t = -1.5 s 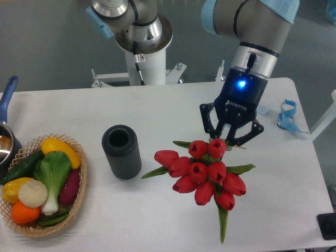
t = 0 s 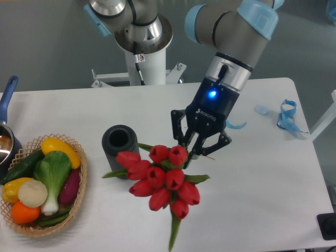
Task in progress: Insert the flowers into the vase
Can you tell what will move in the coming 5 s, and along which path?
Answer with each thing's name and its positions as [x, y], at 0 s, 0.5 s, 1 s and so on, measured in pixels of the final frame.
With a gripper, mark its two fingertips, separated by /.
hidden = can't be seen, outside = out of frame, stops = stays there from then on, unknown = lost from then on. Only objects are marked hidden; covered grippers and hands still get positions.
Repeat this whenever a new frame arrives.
red tulip bouquet: [163, 177] [123, 148] [98, 112] [83, 91] [84, 97] [89, 110] [95, 120] [99, 129] [99, 132] [106, 134] [105, 135]
gripper: [184, 166]/[180, 164] [141, 155]/[138, 152] [107, 121]/[104, 117] [96, 107]/[93, 104] [97, 115]/[94, 111] [101, 124]/[99, 120] [106, 132]/[104, 129] [110, 137]/[108, 134] [111, 141]/[108, 136] [126, 147]/[108, 125] [137, 146]/[117, 123]

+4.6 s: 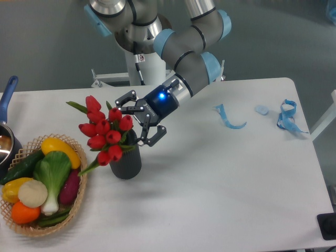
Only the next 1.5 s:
gripper: [127, 147]/[108, 123] [137, 145]/[117, 122] [185, 140]/[161, 124] [263, 104]/[230, 97]

